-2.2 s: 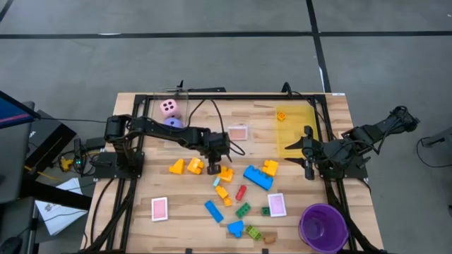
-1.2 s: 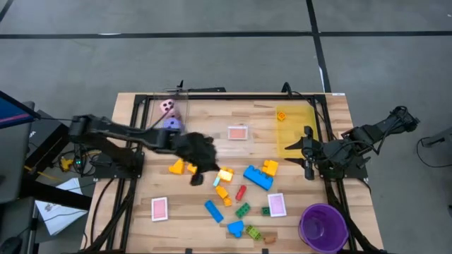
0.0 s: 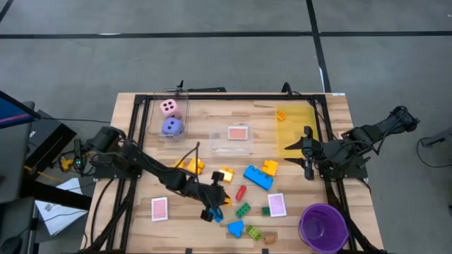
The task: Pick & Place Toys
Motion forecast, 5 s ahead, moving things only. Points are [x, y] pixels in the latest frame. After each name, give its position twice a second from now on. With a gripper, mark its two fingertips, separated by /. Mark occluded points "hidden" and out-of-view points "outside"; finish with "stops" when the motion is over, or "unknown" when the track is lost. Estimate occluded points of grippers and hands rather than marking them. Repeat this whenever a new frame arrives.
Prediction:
small yellow block: [227, 202] [227, 202] [227, 202] [227, 202] [228, 202] [228, 202] [230, 202] [241, 193] [251, 181] [254, 167] [254, 165]
robot's left gripper: [229, 199]/[228, 203] [228, 202]/[227, 206] [229, 206]/[228, 209] [228, 204]/[226, 209] [227, 204]/[225, 208] [228, 205]/[226, 209] [228, 205]/[228, 205] [245, 207]/[244, 207] [252, 186]/[251, 186] [254, 172]/[254, 173] [254, 169]/[254, 170]
robot's right gripper: [284, 159]/[285, 149] [284, 159]/[285, 149] [284, 159]/[285, 149] [284, 159]/[285, 149] [284, 159]/[285, 149] [284, 159]/[285, 149] [285, 159]/[285, 149] [279, 159]/[279, 149] [266, 165]/[267, 151] [262, 173]/[262, 158] [254, 171]/[255, 156]

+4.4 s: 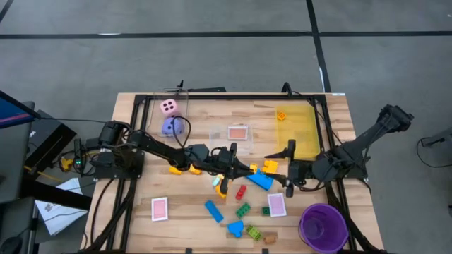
small yellow block: [254, 168] [254, 166] [254, 164] [254, 164] [254, 164] [255, 163] hidden hidden hidden hidden [282, 116]
robot's left gripper: [254, 173]/[254, 174] [254, 170]/[254, 171] [254, 169]/[254, 169] [254, 169]/[254, 170] [254, 168]/[254, 169] [253, 164]/[252, 171] [241, 164]/[240, 172] [236, 157]/[237, 164] stops
robot's right gripper: [263, 172]/[264, 157] [255, 170]/[257, 156] [252, 170]/[253, 156] [252, 169]/[253, 156] [252, 167]/[253, 159] [256, 166]/[257, 157] [274, 147]/[277, 139] [287, 118]/[292, 114] [285, 112]/[291, 110] stops

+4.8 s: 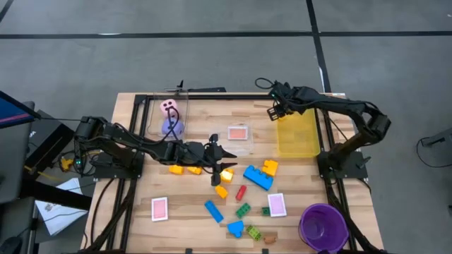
small yellow block: [282, 116] [282, 116] [282, 115] [282, 118] [282, 121] [282, 123] [284, 128] stops
robot's left gripper: [237, 157]/[237, 163] [237, 157]/[237, 163] [237, 158]/[237, 163] [237, 158]/[237, 163] [237, 158]/[237, 163] [237, 158]/[237, 163] [237, 158]/[237, 163] [237, 158]/[237, 164] [235, 160]/[235, 166] [234, 161]/[234, 167] [234, 167]/[233, 173]
robot's right gripper: [282, 110]/[288, 107] [282, 111]/[287, 109] [281, 111]/[287, 108] [280, 111]/[285, 109] [280, 115]/[285, 113] [279, 116]/[285, 113] [278, 115]/[286, 111] [275, 113]/[283, 108] [270, 136]/[277, 129] [273, 157]/[278, 149] [278, 161]/[282, 151]

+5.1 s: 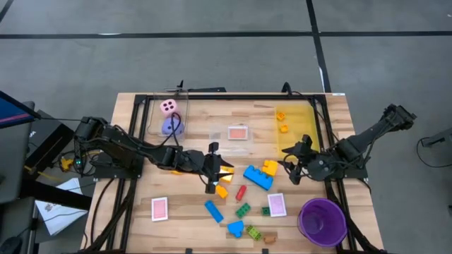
robot's left gripper: [234, 168]/[233, 174] [230, 179]/[228, 189] [218, 172]/[216, 192] [185, 179]/[187, 195] [165, 194]/[164, 209] [165, 207]/[164, 218] [152, 206]/[155, 210] [154, 208]/[163, 215] [152, 210]/[163, 216] [148, 209]/[159, 216] [148, 208]/[159, 215]

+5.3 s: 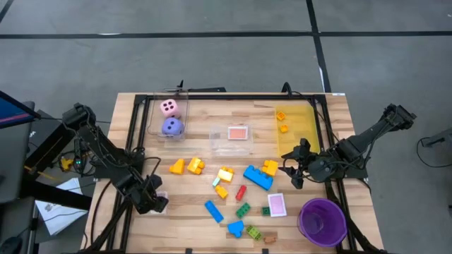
robot's left gripper: [151, 201]/[162, 208] [152, 200]/[165, 208] [148, 202]/[163, 208] [145, 198]/[160, 204] [144, 199]/[159, 204] [145, 199]/[160, 205] [144, 199]/[159, 205] [143, 199]/[158, 205] [149, 198]/[163, 204] [159, 201]/[171, 208] [163, 202]/[174, 209]

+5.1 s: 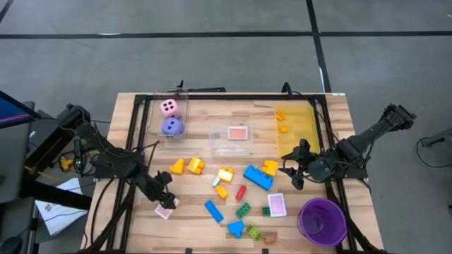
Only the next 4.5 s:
robot's left gripper: [163, 201]/[174, 209] [160, 201]/[171, 209] [155, 198]/[167, 207] [153, 195]/[166, 205] [159, 194]/[170, 202] [158, 199]/[169, 209] [159, 200]/[171, 210] [160, 199]/[173, 208] [162, 198]/[175, 207] [165, 197]/[177, 206]

